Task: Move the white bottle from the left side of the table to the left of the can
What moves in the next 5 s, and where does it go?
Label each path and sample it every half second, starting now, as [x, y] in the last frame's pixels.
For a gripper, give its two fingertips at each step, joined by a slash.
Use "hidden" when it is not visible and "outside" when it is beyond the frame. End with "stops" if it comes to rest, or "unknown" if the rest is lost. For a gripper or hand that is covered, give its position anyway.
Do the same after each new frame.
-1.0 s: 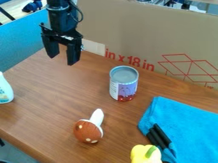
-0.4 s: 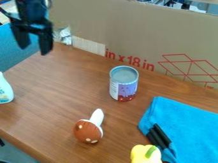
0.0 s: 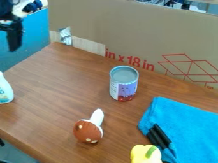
white detergent bottle: [1, 87] [1, 87] [1, 87] [1, 87] [2, 87] [3, 85] [9, 76] [47, 62] [82, 57] [87, 60] [90, 61]
black robot gripper: [0, 45]/[13, 50] [0, 52]/[2, 57] [0, 59]/[8, 64] [0, 65]/[2, 70] [0, 66]/[1, 70] [0, 64]/[0, 66] [0, 57]/[3, 59] [39, 45]/[44, 47] [73, 40]/[79, 42] [80, 42]/[86, 44] [83, 45]/[90, 47]

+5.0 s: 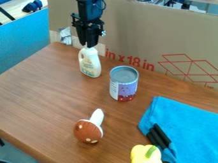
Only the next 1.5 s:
white detergent bottle: [90, 61] [95, 63] stops
black robot gripper: [83, 45]/[90, 47] [79, 44]/[93, 48] [20, 49]/[37, 58] [15, 82]/[30, 94]

